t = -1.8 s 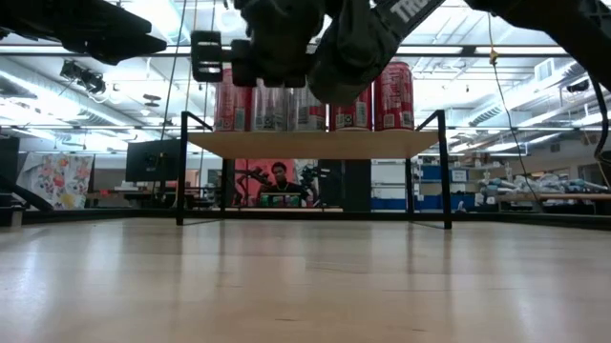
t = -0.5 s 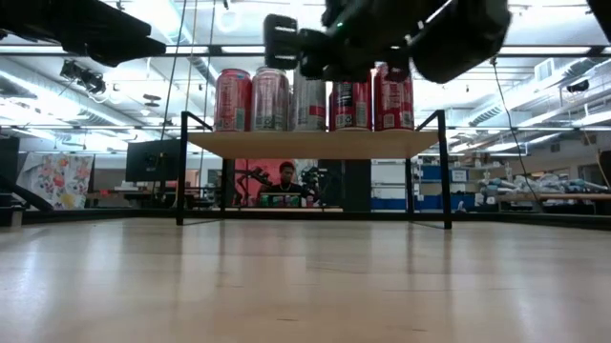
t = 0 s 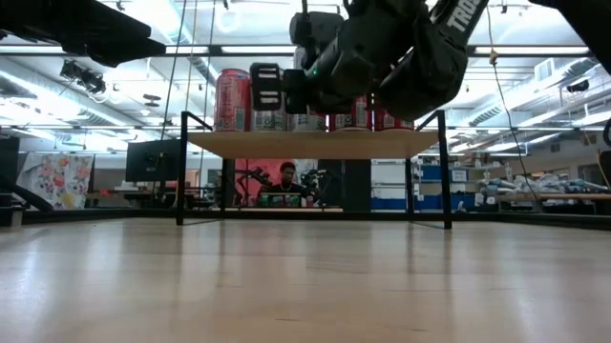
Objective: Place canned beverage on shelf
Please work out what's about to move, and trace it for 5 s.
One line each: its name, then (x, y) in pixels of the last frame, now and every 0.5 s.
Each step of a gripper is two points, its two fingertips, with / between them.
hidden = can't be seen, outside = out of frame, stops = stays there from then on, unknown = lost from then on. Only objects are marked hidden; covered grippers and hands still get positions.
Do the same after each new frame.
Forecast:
robot's left gripper: (165, 47)/(149, 29) (165, 47)/(149, 29) (165, 47)/(149, 29) (165, 47)/(149, 29) (165, 47)/(149, 29) (164, 42)/(143, 22) (159, 4)/outside outside (142, 6)/outside (145, 8)/outside (145, 9)/outside
robot's right gripper: (296, 106)/(309, 107) (306, 115)/(319, 115) (307, 112)/(320, 113) (290, 106)/(303, 106) (297, 112)/(310, 112) (288, 48)/(302, 49) outside outside (341, 17)/(341, 17) (336, 76)/(336, 76) (342, 102)/(342, 102)

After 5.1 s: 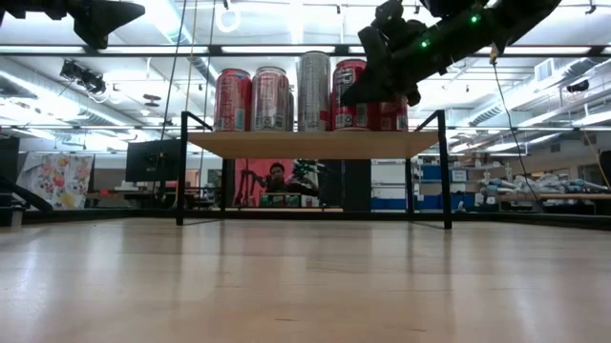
robot's left gripper: (145, 9)/outside (145, 9)/outside (145, 8)/outside (145, 8)/outside (145, 8)/outside (144, 11)/outside (140, 15)/outside (139, 30)/outside (134, 43)/outside (134, 42)/outside (133, 68)/(80, 23)
robot's right gripper: (341, 102)/(341, 102) (344, 96)/(344, 96) (355, 93)/(355, 93) (356, 91)/(356, 91) (357, 93)/(357, 93) (355, 73)/(355, 73) (383, 42)/(383, 42) (430, 59)/(430, 59) (427, 70)/(427, 70) (454, 47)/(454, 47) (464, 79)/(464, 80)

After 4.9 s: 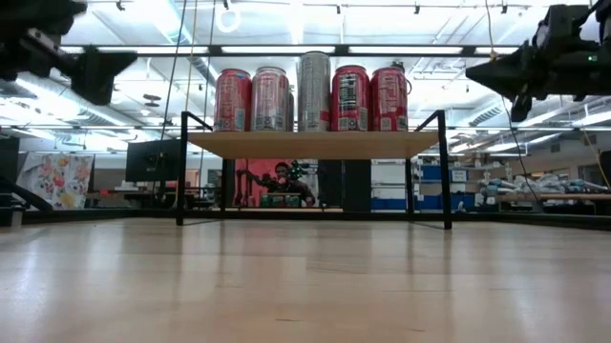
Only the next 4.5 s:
robot's left gripper: (134, 52)/(81, 2) (135, 70)/(85, 22) stops

